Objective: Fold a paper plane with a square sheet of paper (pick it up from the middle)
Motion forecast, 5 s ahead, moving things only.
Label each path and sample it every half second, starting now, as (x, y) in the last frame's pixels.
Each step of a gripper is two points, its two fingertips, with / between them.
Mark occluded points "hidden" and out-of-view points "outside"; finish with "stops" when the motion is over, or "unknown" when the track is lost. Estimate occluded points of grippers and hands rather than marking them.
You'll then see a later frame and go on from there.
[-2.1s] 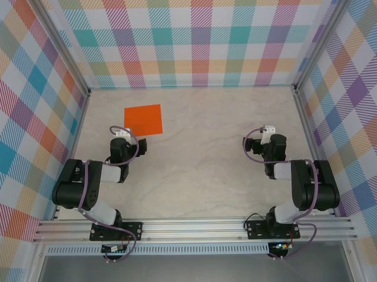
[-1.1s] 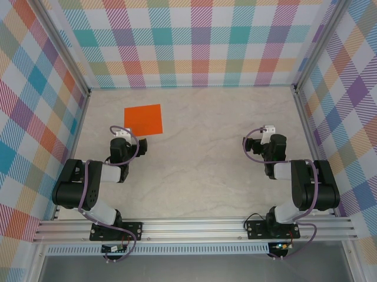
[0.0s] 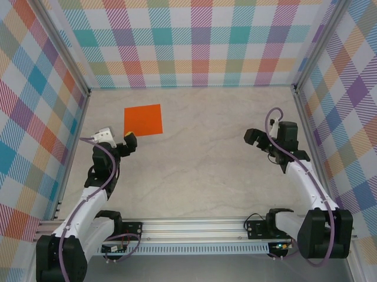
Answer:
orange square paper sheet: (143, 120) (143, 120) (143, 120) (143, 120) (146, 124) (167, 144) (175, 152) (180, 156) (184, 159) (185, 161) (188, 162)
robot's left gripper: (109, 139)/(129, 133) (108, 137)/(127, 128) (134, 129)/(150, 121) (145, 122)/(160, 113) (149, 122)/(163, 113) (170, 145)/(186, 136) (187, 160)/(203, 150) (176, 154)/(195, 148) (147, 157)/(166, 148) (143, 161)/(162, 152) (149, 164)/(167, 156)
robot's right gripper: (247, 134)/(264, 141) (216, 141)/(230, 149) (206, 138)/(222, 145) (203, 137)/(219, 143) (203, 141)/(218, 146) (212, 156)/(228, 163) (217, 163)/(233, 170) (217, 161)/(232, 170) (189, 153)/(204, 159) (184, 156)/(199, 163) (191, 165)/(206, 170)

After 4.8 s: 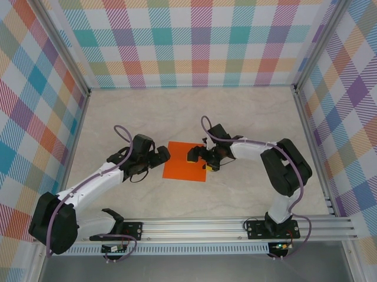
orange square paper sheet: (186, 162) (190, 163) (194, 164) stops
robot's right gripper: (188, 162)/(203, 168) (199, 168)/(215, 171) (203, 159)/(220, 158) (197, 157)/(216, 158) (195, 159)/(215, 160) (195, 163)/(214, 161) (195, 163)/(212, 162) (192, 163)/(212, 163) (192, 165)/(211, 166) (195, 165)/(209, 166) (197, 165)/(204, 165)

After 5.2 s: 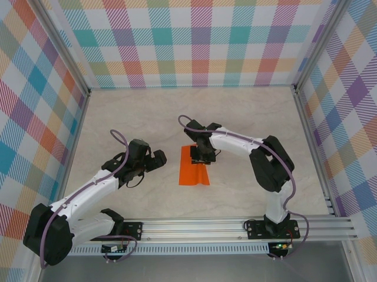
orange square paper sheet: (195, 165) (193, 159) (192, 166) (193, 168) (195, 168) (199, 169) (203, 170) stops
robot's left gripper: (143, 165)/(162, 157) (143, 166)/(162, 158) (151, 167)/(168, 160) (157, 166)/(174, 158) (160, 166)/(177, 159) (165, 167)/(180, 160) (182, 168)/(194, 163) (192, 169)/(201, 164) (197, 166)/(201, 165) (199, 164)/(199, 164) (195, 167)/(199, 165)
robot's right gripper: (196, 163)/(202, 163) (193, 157)/(198, 159) (195, 163)/(200, 166) (196, 165)/(205, 169) (200, 163)/(212, 169) (206, 167)/(219, 172) (210, 168)/(223, 172) (210, 168)/(224, 172) (211, 168)/(224, 173) (205, 164)/(219, 170) (209, 167)/(222, 172)

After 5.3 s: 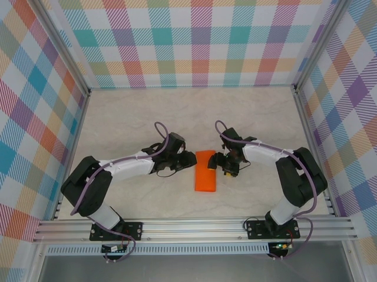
robot's left gripper: (190, 164)/(195, 162) (187, 162)/(193, 160) (187, 162)/(193, 160) (188, 162)/(193, 160) (188, 162)/(193, 160) (189, 163)/(193, 161) (196, 165)/(196, 165) (201, 166)/(201, 166) (202, 169)/(202, 169) stops
robot's right gripper: (211, 169)/(224, 173) (212, 168)/(225, 173) (212, 169)/(226, 173) (212, 169)/(226, 173) (212, 169)/(226, 173) (212, 169)/(226, 173) (212, 169)/(226, 173) (212, 169)/(226, 173) (212, 169)/(226, 173) (216, 160)/(232, 165) (218, 164)/(232, 169)

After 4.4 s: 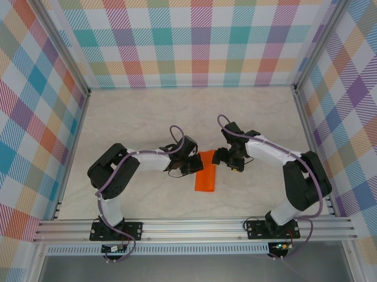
robot's right gripper: (216, 164)/(231, 169) (219, 162)/(234, 168) (213, 162)/(218, 165) (209, 165)/(212, 167) (211, 172)/(215, 174) (210, 165)/(215, 168) (211, 171)/(213, 173) (213, 179)/(215, 180) (210, 181)/(213, 183) (210, 183)/(212, 184) (211, 189)/(213, 190)

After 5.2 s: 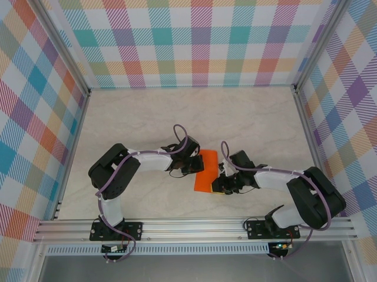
robot's right gripper: (211, 191)/(213, 191) (213, 189)/(215, 190) (213, 169)/(215, 170) (214, 172)/(215, 172) (213, 164)/(214, 165) (212, 163)/(214, 163) (212, 160)/(214, 161) (214, 155)/(216, 156) stops

